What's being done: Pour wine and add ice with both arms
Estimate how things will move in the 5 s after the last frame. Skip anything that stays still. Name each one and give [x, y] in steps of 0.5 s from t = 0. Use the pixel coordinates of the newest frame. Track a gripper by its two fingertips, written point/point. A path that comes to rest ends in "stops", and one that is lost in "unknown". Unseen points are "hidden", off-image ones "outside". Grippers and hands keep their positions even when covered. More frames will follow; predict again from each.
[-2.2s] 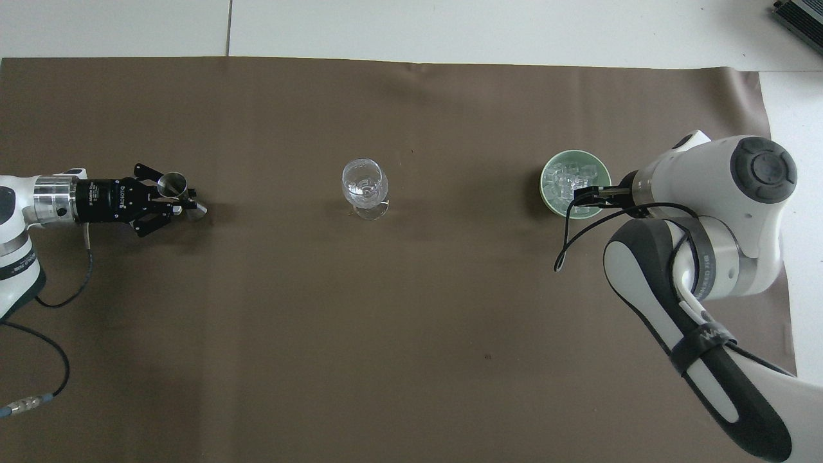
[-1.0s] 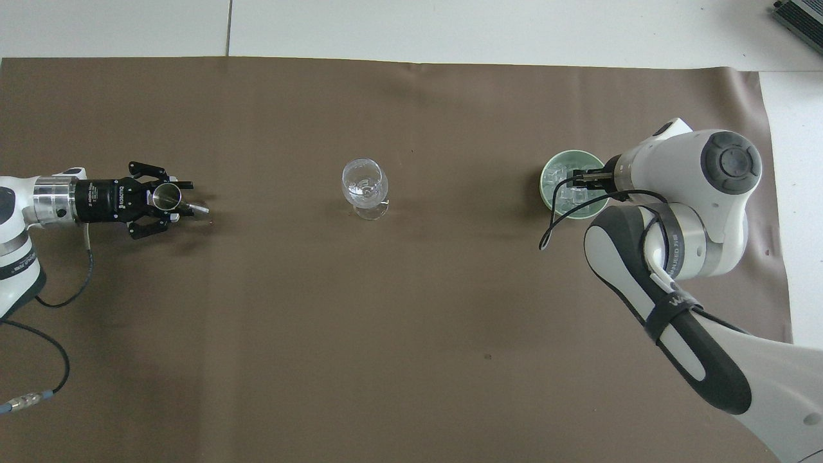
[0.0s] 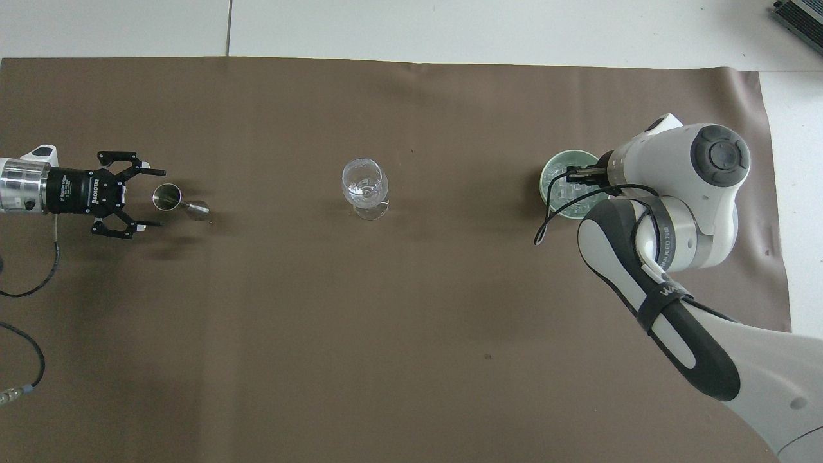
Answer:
clear ice cube: [575, 183] [565, 179] [467, 156] [388, 145] [362, 165] [351, 183] stops
robot's left gripper: [156, 172]/[151, 219] [130, 162]/[118, 208] [120, 151]/[96, 192] [110, 130]/[68, 163] [96, 129]/[41, 152] [91, 134]/[26, 148] [112, 177]/[40, 182] [97, 198]/[25, 204] [82, 199]/[8, 204] stops
robot's right gripper: [587, 174]/[575, 174] [576, 140]/[562, 139] [480, 126]/[465, 123] [396, 138]/[379, 133] [373, 154]/[356, 150] [363, 171]/[347, 167] [375, 173]/[360, 170] stops

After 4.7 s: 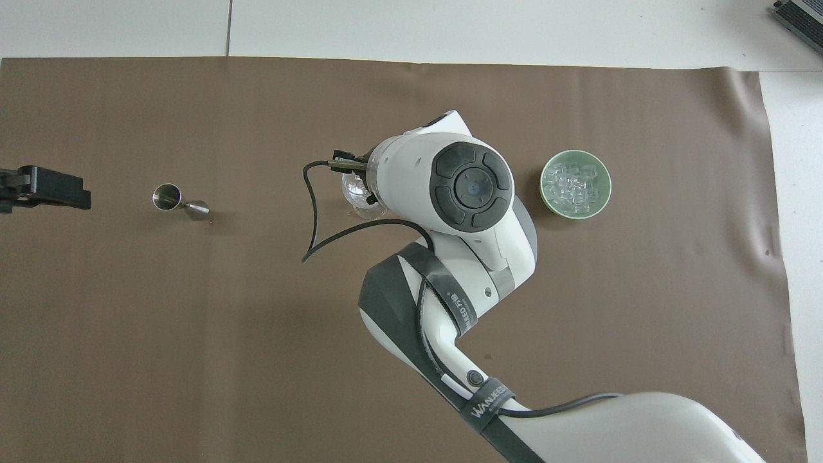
robot's left gripper: [82, 199]/[8, 204] [76, 199]/[2, 205] [74, 200]/[1, 205] [78, 207]/[5, 209] [80, 214]/[7, 215] [77, 215]/[4, 216] [74, 218]/outside [78, 219]/[3, 217] [75, 217]/outside [70, 216]/outside [66, 216]/outside
robot's right gripper: [374, 168]/[358, 165] [374, 168]/[359, 164] [374, 168]/[359, 164] [375, 168]/[358, 164] [377, 168]/[356, 164] [392, 158]/[366, 152] [528, 152]/[475, 135] [621, 156]/[559, 140] [721, 176]/[652, 169] [784, 191]/[714, 192] [816, 193]/[744, 195]

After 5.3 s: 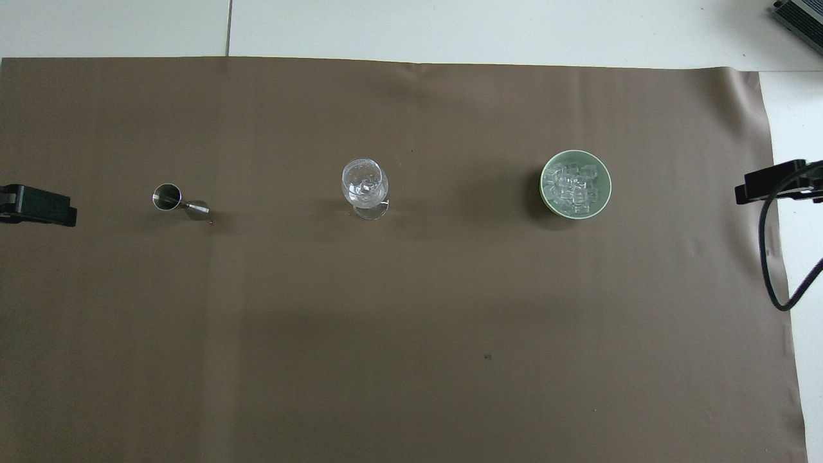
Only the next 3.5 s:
robot's right gripper: outside/[770, 198] outside/[776, 202] outside/[787, 203] outside/[783, 202] outside/[770, 202] outside/[766, 202] stops

